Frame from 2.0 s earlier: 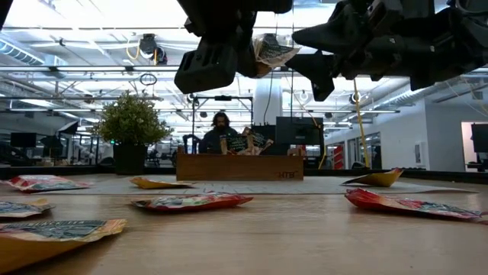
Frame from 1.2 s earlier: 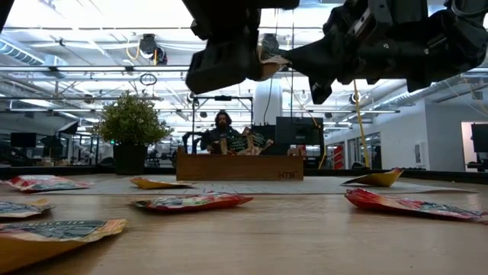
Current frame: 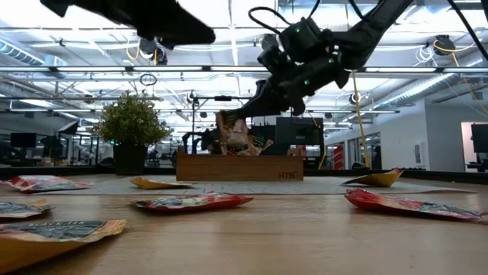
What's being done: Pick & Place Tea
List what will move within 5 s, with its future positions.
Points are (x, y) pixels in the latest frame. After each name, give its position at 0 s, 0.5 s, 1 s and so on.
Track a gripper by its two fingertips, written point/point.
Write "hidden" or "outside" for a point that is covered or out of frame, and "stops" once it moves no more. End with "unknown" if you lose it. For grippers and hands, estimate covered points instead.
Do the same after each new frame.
beige tea packet: (233, 129) (239, 146) (241, 152) (242, 155) (243, 155) (244, 154) (242, 150) stops
robot's left gripper: (217, 39)/(216, 36) (215, 53)/(213, 49) (215, 52)/(213, 49) (215, 53)/(213, 49) (215, 56)/(213, 52) (215, 60)/(214, 56) (214, 63)/(213, 59) (213, 65)/(212, 61) stops
robot's right gripper: (238, 116)/(238, 116) (240, 126)/(240, 126) (240, 139)/(240, 139) (236, 144)/(236, 144) (237, 141)/(237, 141) (241, 142)/(241, 139) (242, 130)/(241, 123) (240, 114)/(240, 111) (242, 137)/(242, 137) (239, 141)/(239, 141) (240, 154)/(240, 154)

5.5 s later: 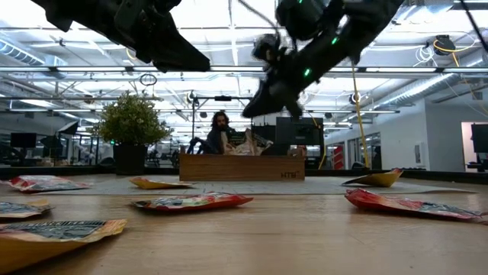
robot's left gripper: (212, 66)/(211, 63) (212, 67)/(211, 64) (203, 43)/(202, 38) (156, 54)/(155, 49) (150, 57)/(149, 51) stops
robot's right gripper: (243, 116)/(243, 116) (303, 67)/(303, 67) (347, 48)/(347, 48) (360, 59)/(360, 59) (388, 131)/(372, 127) (361, 152)/(358, 148) (376, 179)/(376, 179) (375, 140)/(375, 140) (395, 175)/(391, 174) (377, 168)/(377, 168) (388, 168)/(376, 171)

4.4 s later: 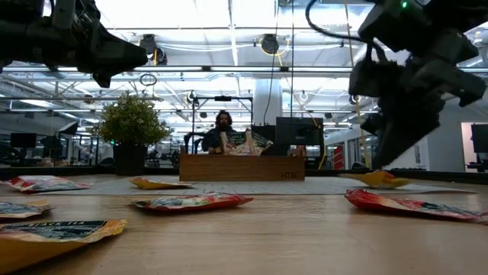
yellow tea packet: (377, 180) (377, 180) (373, 178) (369, 176) (335, 147) (296, 113) (271, 103) (261, 96) (261, 91) (261, 86) (261, 80)
robot's left gripper: (150, 56)/(149, 51) (150, 56)/(149, 51) (150, 56)/(149, 51) (150, 56)/(149, 51) (150, 56)/(149, 51) (150, 45)/(149, 38) (150, 42)/(150, 35) (203, 59)/(205, 51) (245, 78)/(249, 72) (257, 82)/(261, 76) (261, 71)/(261, 71)
robot's right gripper: (377, 168)/(377, 168) (381, 169)/(373, 170) (391, 191)/(376, 185) (385, 188)/(381, 187) (339, 143)/(339, 142) (303, 119)/(303, 118) (278, 114)/(278, 113) (270, 111)/(270, 110) (270, 99)/(270, 99) (267, 96)/(267, 95) (267, 96)/(267, 96)

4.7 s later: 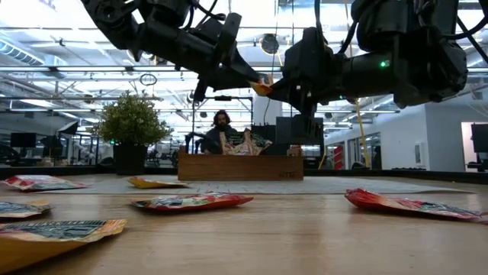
yellow tea packet: (261, 84) (262, 78) (264, 79) (273, 111) (281, 142) (276, 154) (277, 158) stops
robot's left gripper: (257, 82)/(261, 77) (261, 71)/(261, 71) (261, 63)/(261, 63) (271, 103)/(271, 103) (284, 129)/(284, 129) (279, 134)/(281, 136) (283, 94)/(287, 95) (245, 67)/(246, 65) (208, 57)/(209, 54) (207, 66)/(208, 63) (207, 67)/(208, 64)
robot's right gripper: (267, 96)/(267, 95) (266, 96)/(267, 94) (268, 98)/(269, 96) (296, 70)/(296, 69) (313, 70)/(314, 70) (313, 71)/(313, 71) (313, 72)/(313, 71) (270, 108)/(270, 108) (281, 126)/(281, 126) (273, 157)/(273, 157) (281, 162)/(281, 162)

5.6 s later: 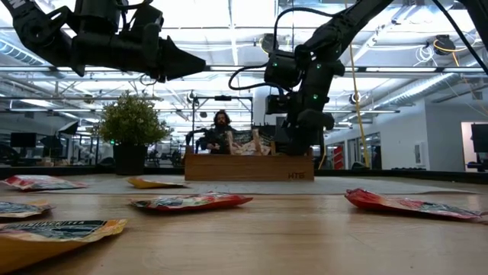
beige tea packet: (248, 152) (255, 152) stops
yellow tea packet: (283, 158) (289, 158) (289, 157) (286, 156) (283, 155) (283, 155) (283, 155) (285, 154) (287, 153) (287, 143) (285, 127)
wooden tea box: (249, 167) (258, 167) stops
robot's right gripper: (296, 169)/(296, 169) (294, 175)/(294, 175) (289, 168)/(289, 168) (288, 154)/(288, 154) (296, 154)/(296, 154) (284, 137)/(278, 133) (287, 148)/(280, 141) (283, 147)/(283, 147) (289, 144)/(289, 144) (304, 142)/(304, 142) (302, 116)/(302, 116)

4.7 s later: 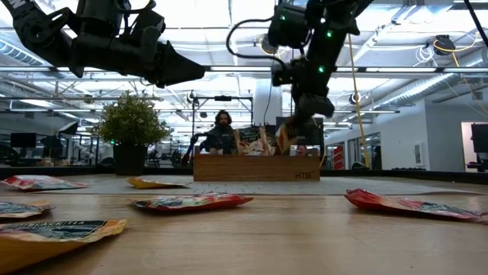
yellow tea packet: (287, 137) (284, 120) (284, 116) (283, 98) (303, 159) (307, 176) (306, 176) (304, 176) (309, 175) (308, 175) (303, 176)
robot's left gripper: (206, 72)/(207, 69) (207, 71)/(210, 66) (253, 90)/(257, 86) (270, 101)/(275, 98) (267, 103)/(273, 101) (259, 127)/(264, 126) (261, 126)/(266, 124) stops
robot's right gripper: (297, 128)/(297, 128) (297, 114)/(297, 114) (297, 108)/(297, 108) (292, 94)/(292, 94) (288, 75)/(288, 75) (321, 144)/(317, 141) (323, 174)/(320, 170) (323, 173)/(323, 173) (307, 168)/(307, 168) (328, 176)/(328, 176) (315, 174)/(308, 169)

